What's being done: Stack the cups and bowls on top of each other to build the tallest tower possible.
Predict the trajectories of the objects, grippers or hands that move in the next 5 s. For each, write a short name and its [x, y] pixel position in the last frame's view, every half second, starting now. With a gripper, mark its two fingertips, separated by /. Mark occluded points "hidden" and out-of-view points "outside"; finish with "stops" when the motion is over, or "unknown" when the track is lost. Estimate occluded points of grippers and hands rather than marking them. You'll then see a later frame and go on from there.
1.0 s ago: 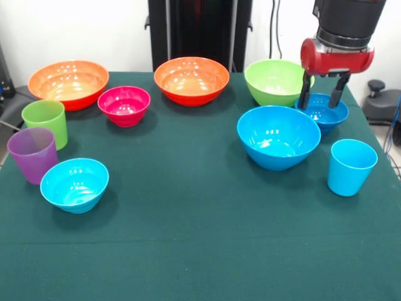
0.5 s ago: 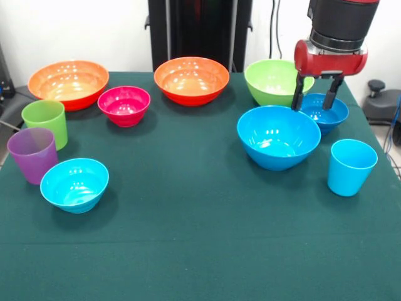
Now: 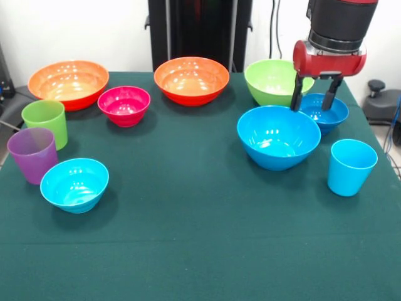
large blue bowl: [279, 137] [279, 137] [279, 137] [279, 137] [279, 137] [279, 137] [279, 137] [279, 137] [268, 138] [264, 140] [264, 140]
gripper: [324, 110]/[301, 110] [319, 124]/[297, 125] [315, 140]/[293, 141] [313, 143]/[293, 144] [314, 143]/[293, 143] [304, 145]/[283, 145] [280, 147]/[258, 146] [284, 155]/[262, 155] [296, 155]/[275, 155] [290, 138]/[268, 138] [283, 132]/[262, 132]

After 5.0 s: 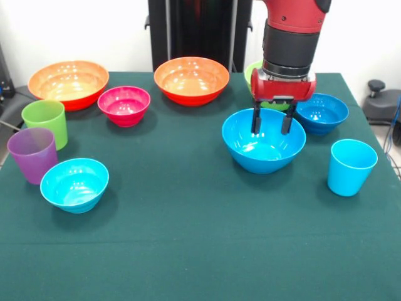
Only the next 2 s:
large blue bowl: [264, 140] [264, 140] [264, 140] [263, 144] [261, 152]
gripper: [283, 132]/[262, 132] [278, 135]/[258, 136] [274, 140]/[255, 141] [270, 150]/[251, 151] [271, 175]/[251, 176]

